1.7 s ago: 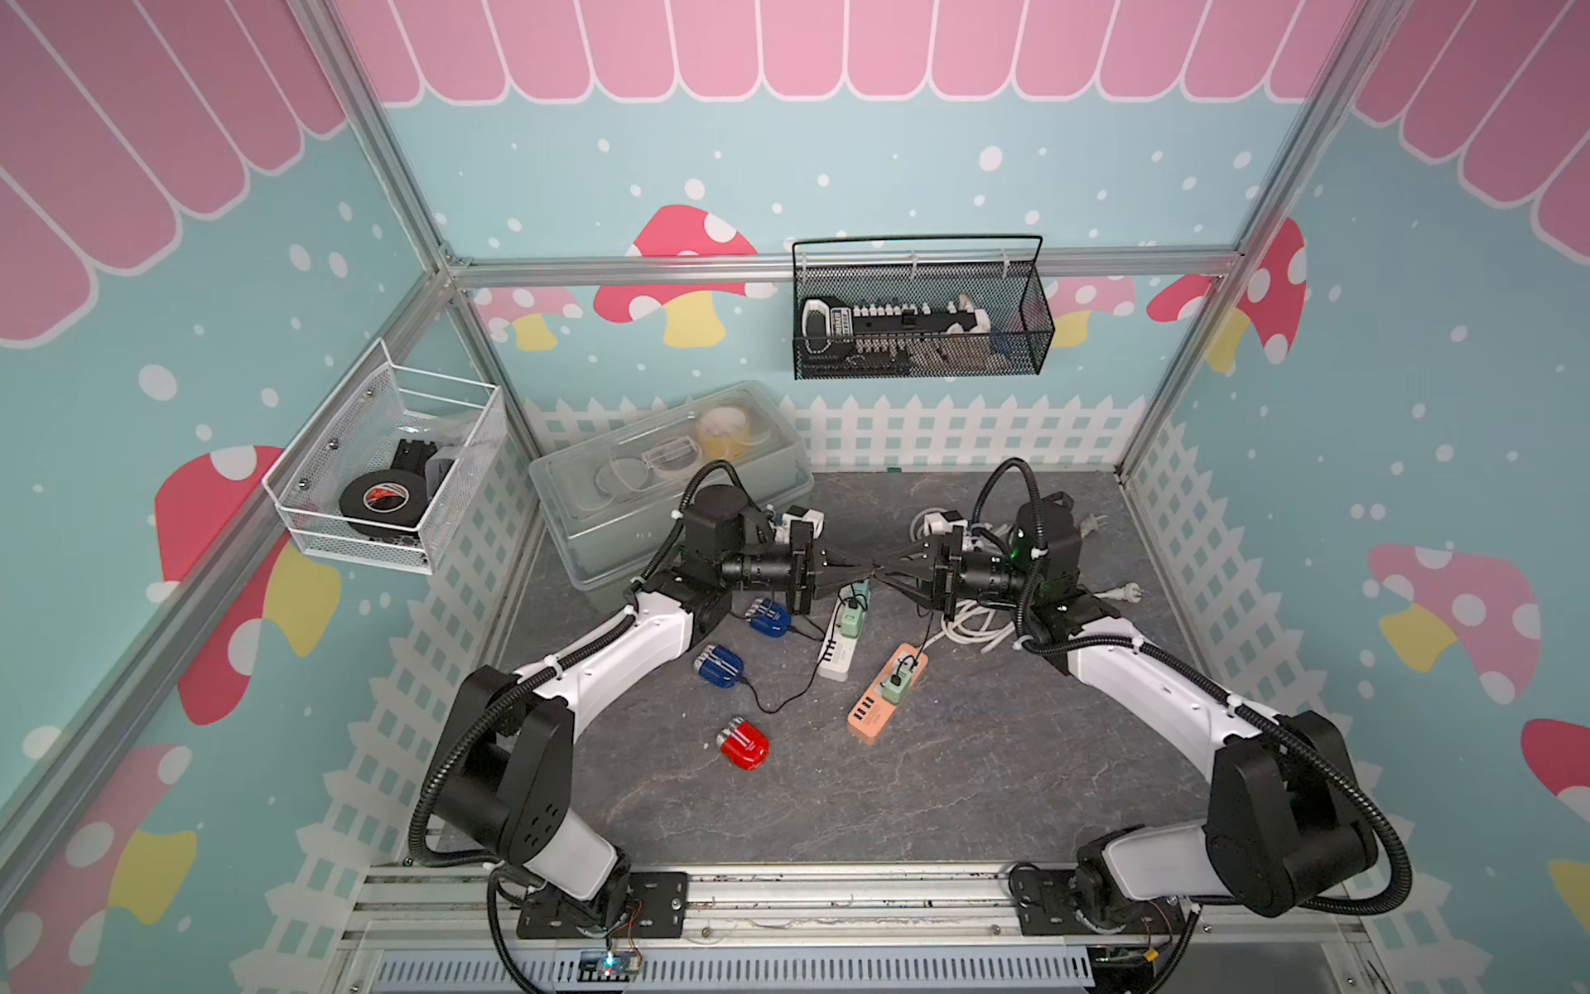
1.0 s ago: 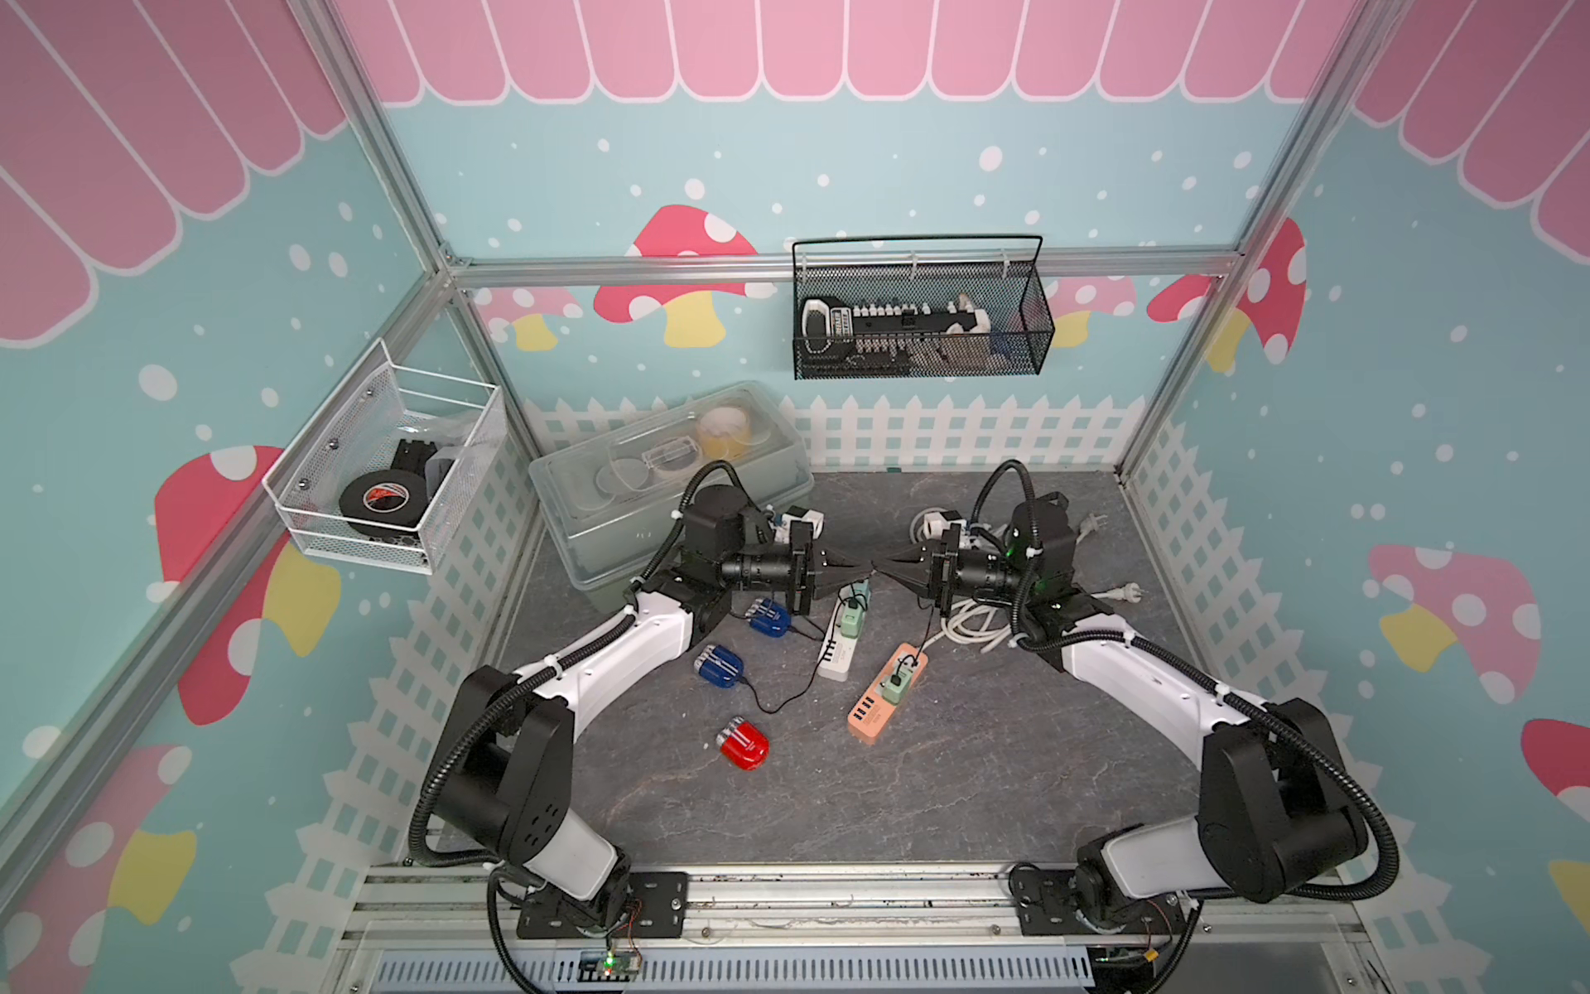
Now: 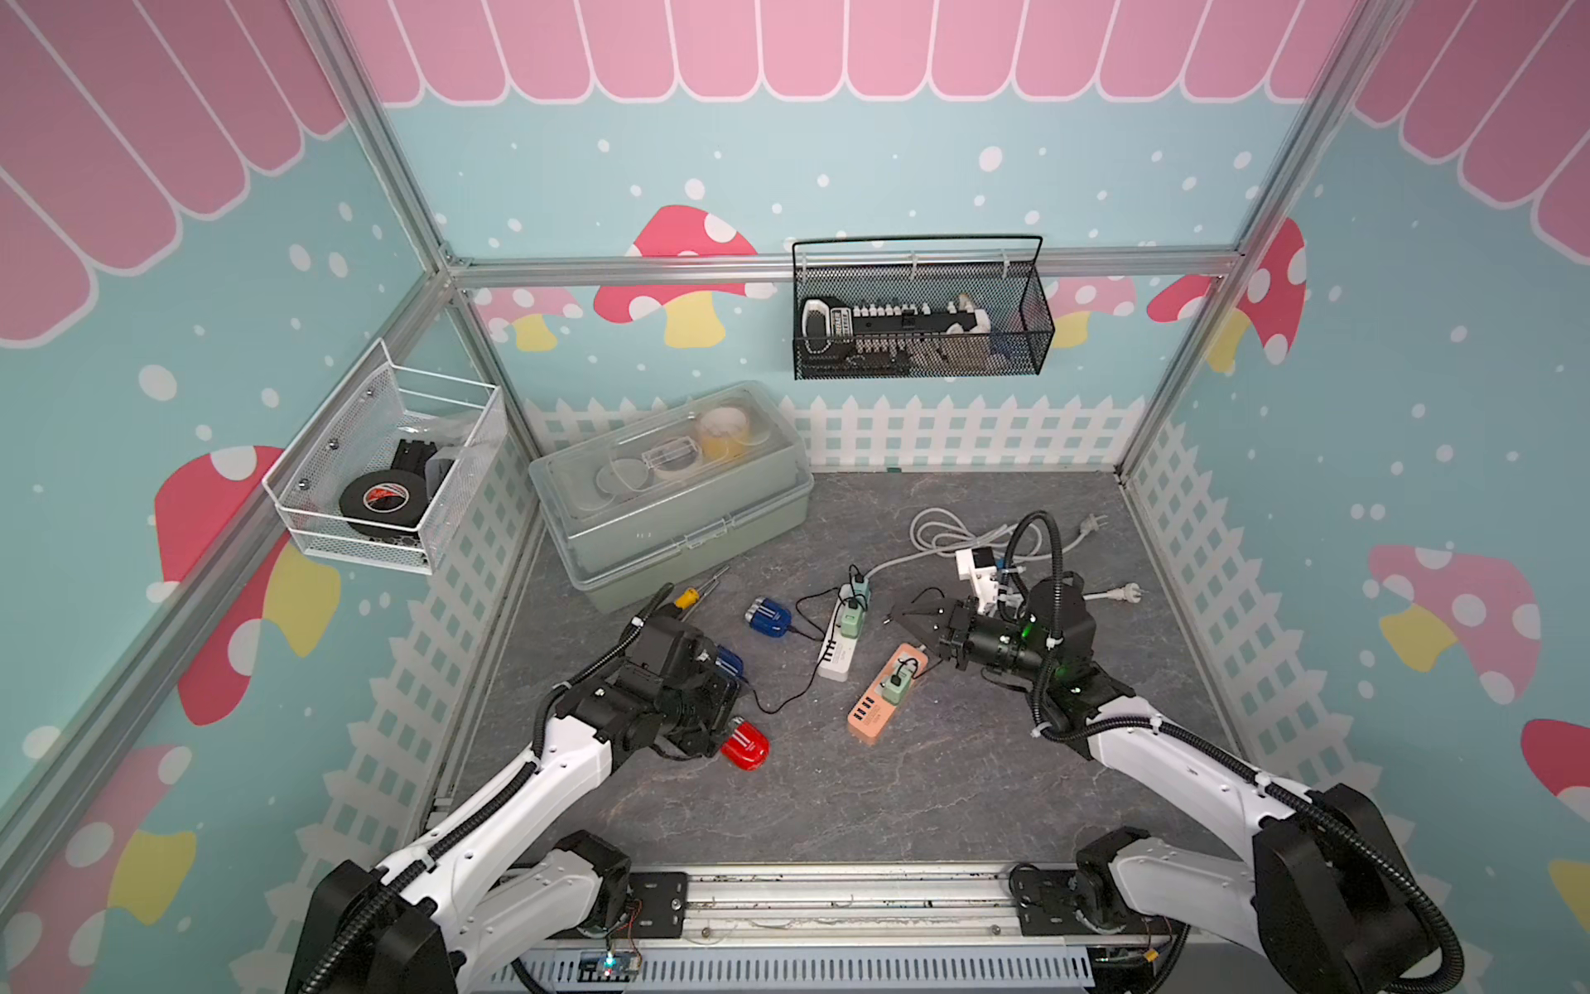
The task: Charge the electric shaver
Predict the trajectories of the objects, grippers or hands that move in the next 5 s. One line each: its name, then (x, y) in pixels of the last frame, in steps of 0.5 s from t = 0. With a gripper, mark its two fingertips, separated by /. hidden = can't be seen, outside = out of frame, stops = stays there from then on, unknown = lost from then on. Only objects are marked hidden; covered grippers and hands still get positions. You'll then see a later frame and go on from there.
red electric shaver: (743, 743) (750, 739) (753, 740) (752, 741) (750, 743) (754, 728) (773, 655) (799, 592) (816, 562) (821, 547) (822, 542)
robot's left gripper: (733, 726)/(750, 689) (737, 749)/(760, 702) (735, 742)/(769, 705) (734, 752)/(774, 728) (731, 755)/(765, 733) (734, 752)/(765, 733) (746, 672)/(766, 639) (812, 609)/(811, 571) (827, 577)/(822, 540) (834, 564)/(829, 527) (836, 559)/(831, 522)
robot's right gripper: (892, 610)/(893, 611) (899, 609)/(899, 609) (901, 612)/(901, 612) (901, 612)/(902, 612) (902, 615)/(902, 615) (903, 618)/(903, 618) (916, 600)/(917, 600) (882, 568)/(882, 568) (861, 548)/(861, 548) (856, 538)/(856, 538) (852, 537)/(852, 537)

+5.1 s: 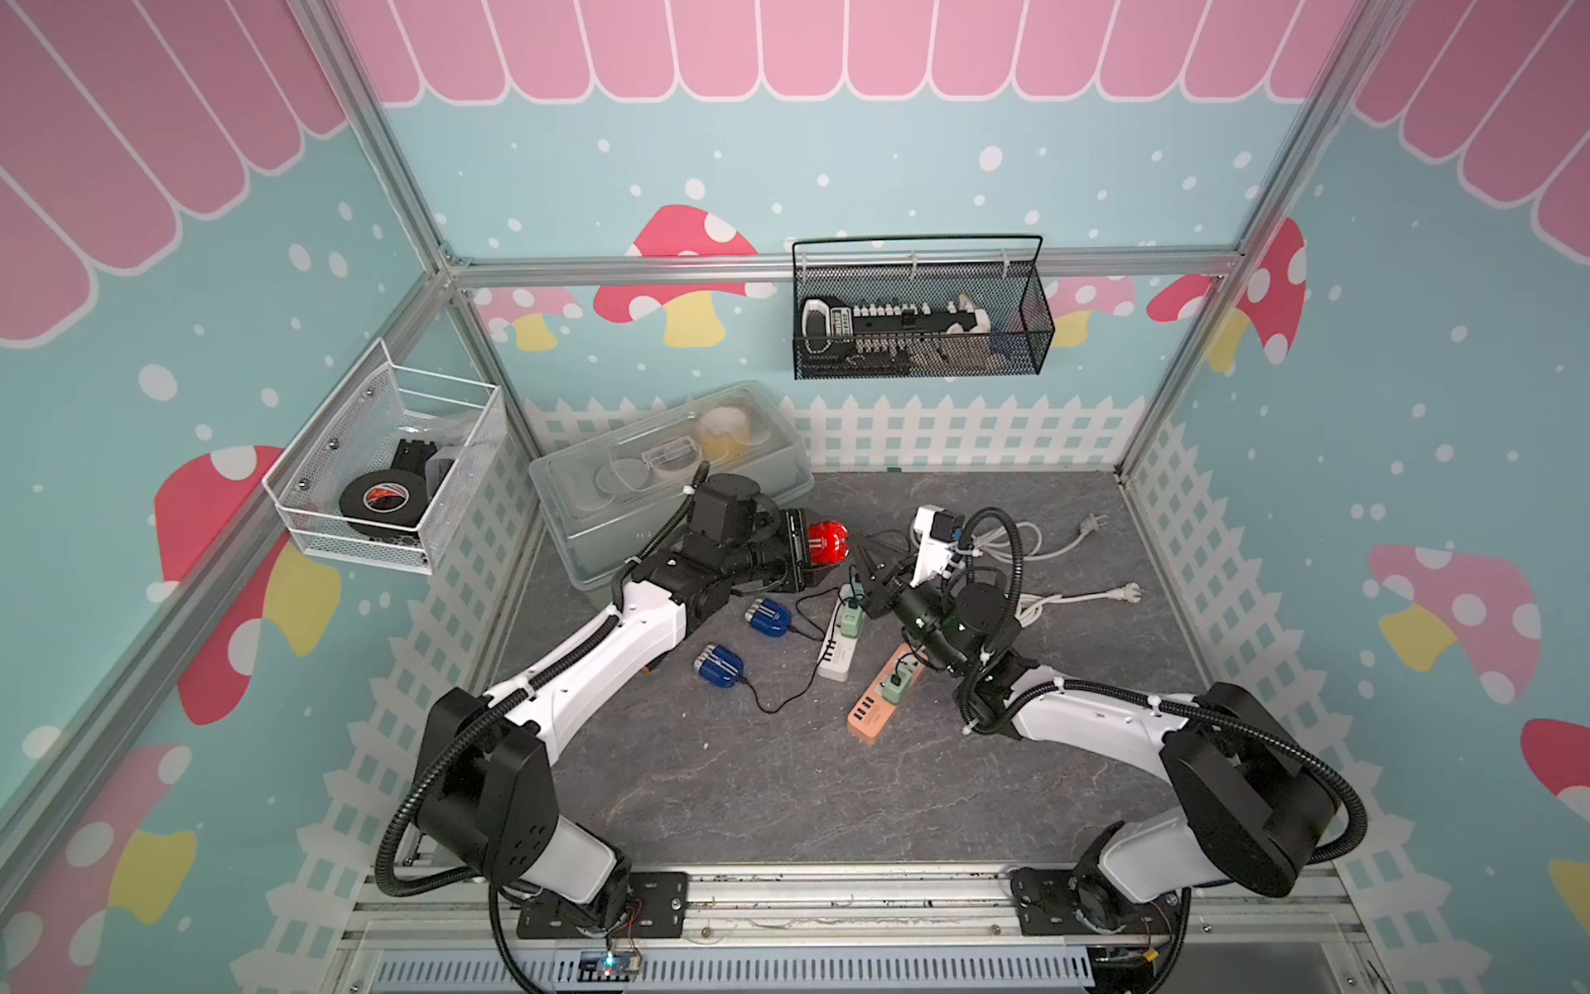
red electric shaver: (822, 542) (824, 538) (819, 530) (817, 525) (820, 522) (821, 523) (822, 524) (805, 559) (784, 603) (737, 701) (708, 763)
black charging cable: (909, 606) (907, 604) (904, 601) (902, 598) (902, 596) (902, 596) (902, 596) (892, 604) (880, 614) (841, 692) (817, 745)
robot's left gripper: (836, 559)/(831, 521) (837, 554)/(832, 517) (832, 547)/(826, 510) (834, 539)/(828, 503) (832, 538)/(826, 501) (833, 537)/(827, 501) (834, 540)/(828, 504) (839, 538)/(833, 501) (808, 594)/(804, 556) (719, 759)/(721, 721) (709, 784)/(713, 747)
robot's right gripper: (852, 537)/(852, 537) (851, 535)/(852, 534) (845, 527)/(846, 526) (843, 522)/(843, 522) (845, 519)/(845, 519) (848, 518)/(849, 517) (850, 521)/(850, 520) (842, 542)/(859, 540) (884, 581)/(908, 575) (892, 606)/(922, 606) (898, 617)/(929, 618)

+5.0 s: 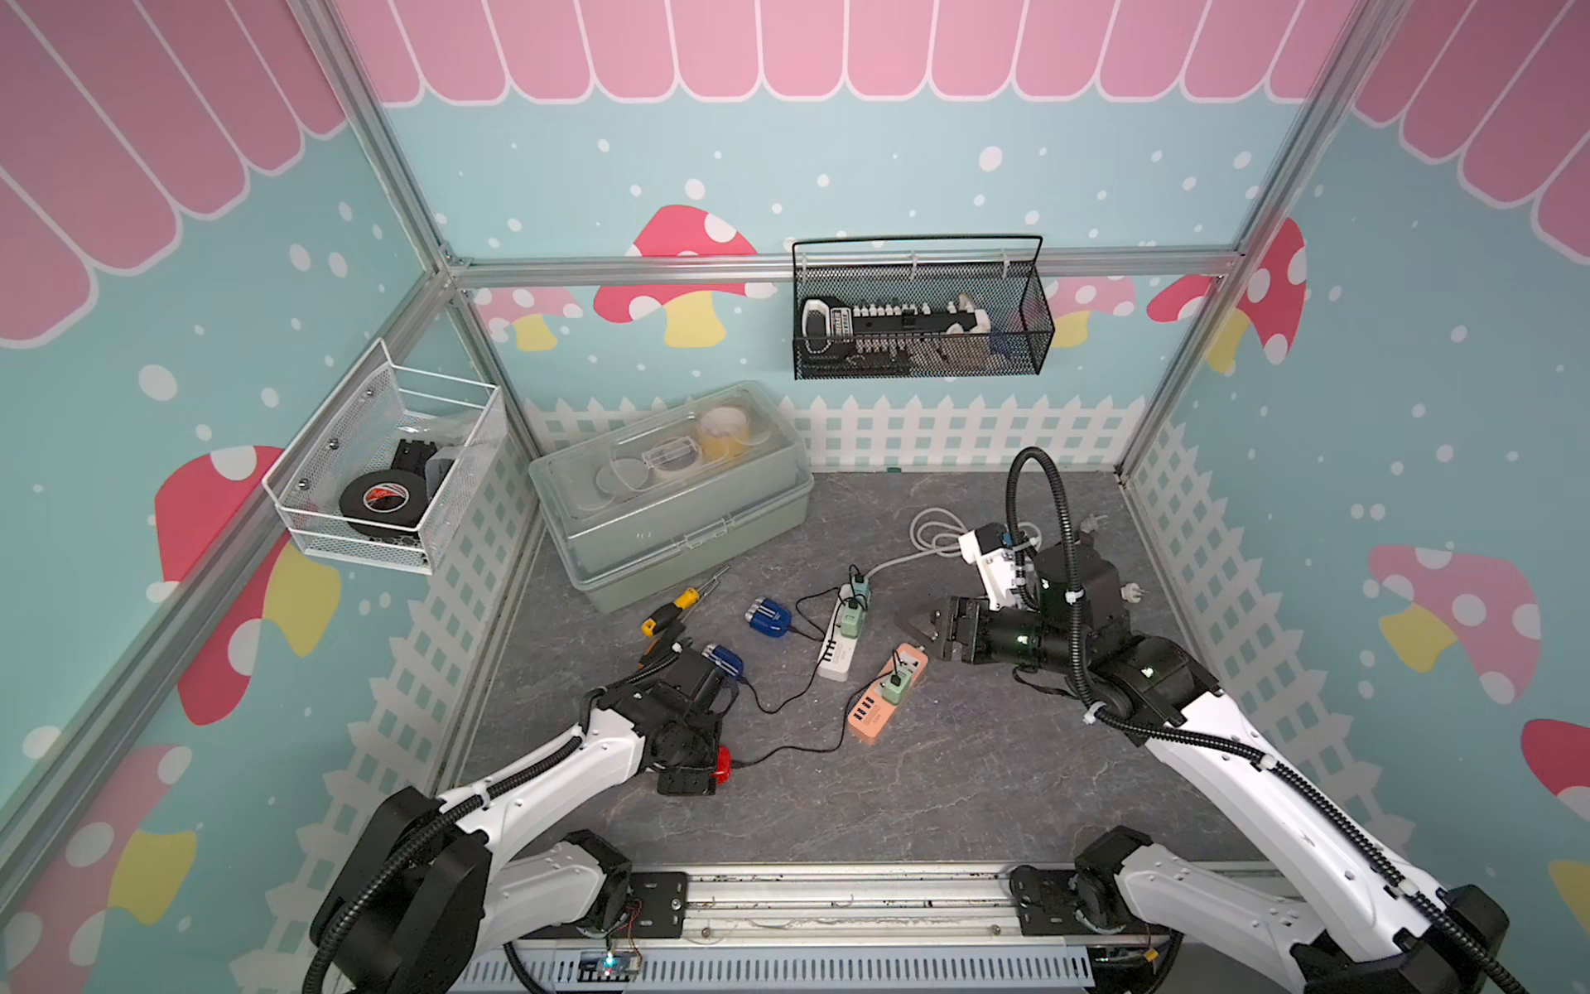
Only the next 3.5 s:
robot's left gripper: (709, 784)/(713, 747) (714, 780)/(718, 743) (705, 784)/(714, 726) (658, 697)/(677, 628) (527, 663)/(581, 610) (566, 625)/(625, 599) (588, 616)/(647, 599) (590, 602)/(650, 586)
robot's right gripper: (898, 617)/(929, 618) (892, 634)/(921, 635) (883, 661)/(902, 657) (918, 605)/(971, 604) (1057, 590)/(1133, 604) (1039, 613)/(1104, 619) (1045, 618)/(1109, 626) (1043, 602)/(1106, 610)

